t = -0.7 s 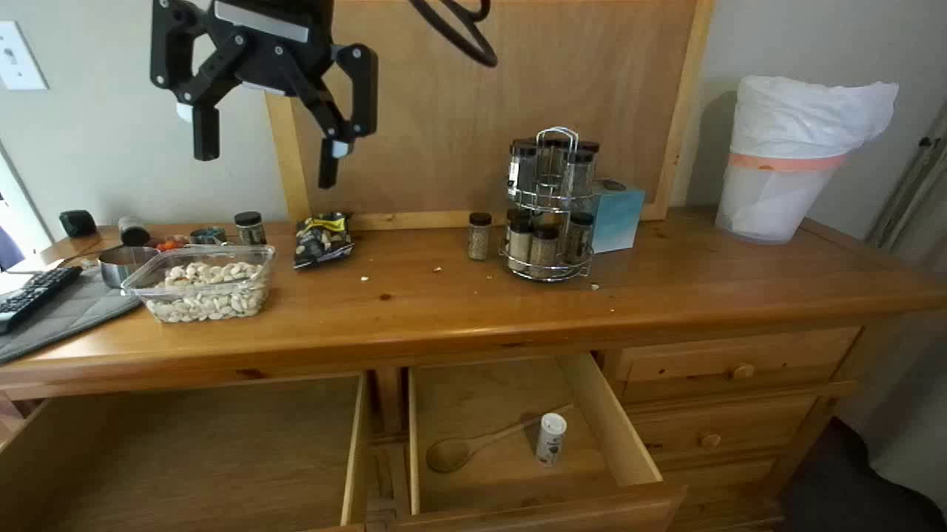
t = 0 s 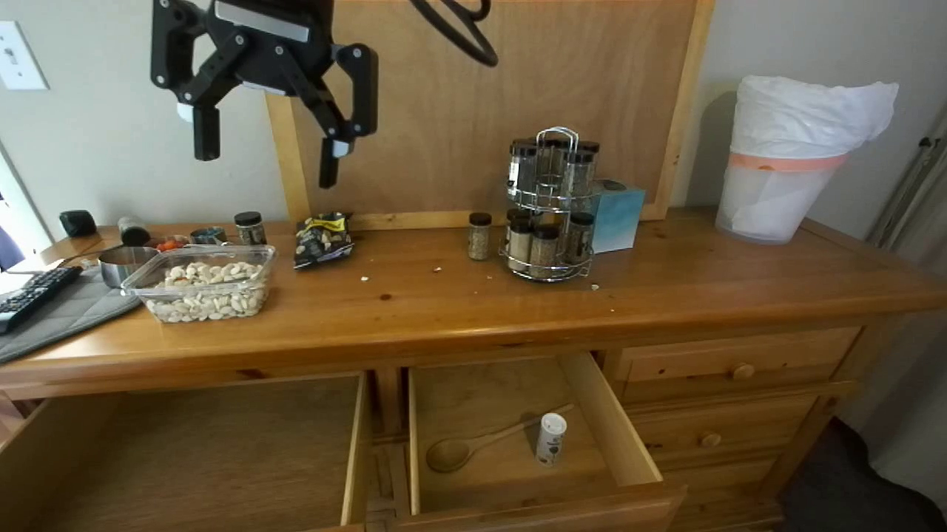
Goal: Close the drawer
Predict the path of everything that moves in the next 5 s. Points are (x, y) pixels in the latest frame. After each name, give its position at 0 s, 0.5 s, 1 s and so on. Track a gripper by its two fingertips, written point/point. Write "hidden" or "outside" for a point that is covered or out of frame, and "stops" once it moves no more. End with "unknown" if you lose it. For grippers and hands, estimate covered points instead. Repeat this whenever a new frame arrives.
gripper: (330, 185)/(221, 161) (404, 244)/(301, 225) (489, 326)/(404, 319) (516, 415)/(436, 405) (550, 461)/(472, 451) (550, 467)/(472, 456) (558, 504)/(479, 492) outside outside outside outside

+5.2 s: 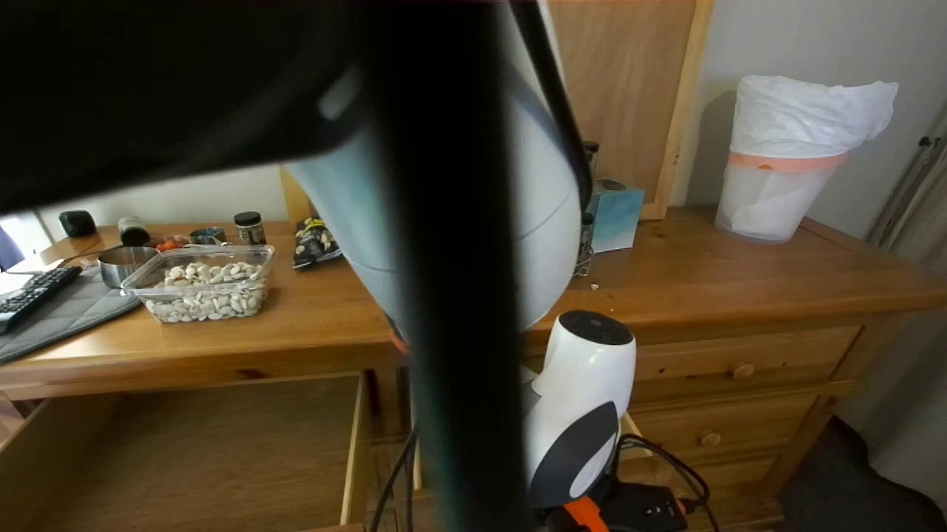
small wooden drawer: (524, 440) (518, 429) (513, 417) (508, 406) (505, 395) (505, 390) hidden hidden (503, 387) stops
gripper: (589, 529)/outside (548, 453)/(496, 467) (549, 420)/(500, 434) (547, 421)/(497, 434) (537, 399)/(491, 408) (539, 392)/(496, 403) (536, 389)/(494, 395) (542, 405)/(498, 412) (533, 459)/(485, 464) (538, 495)/(480, 496) (517, 500)/(450, 499)

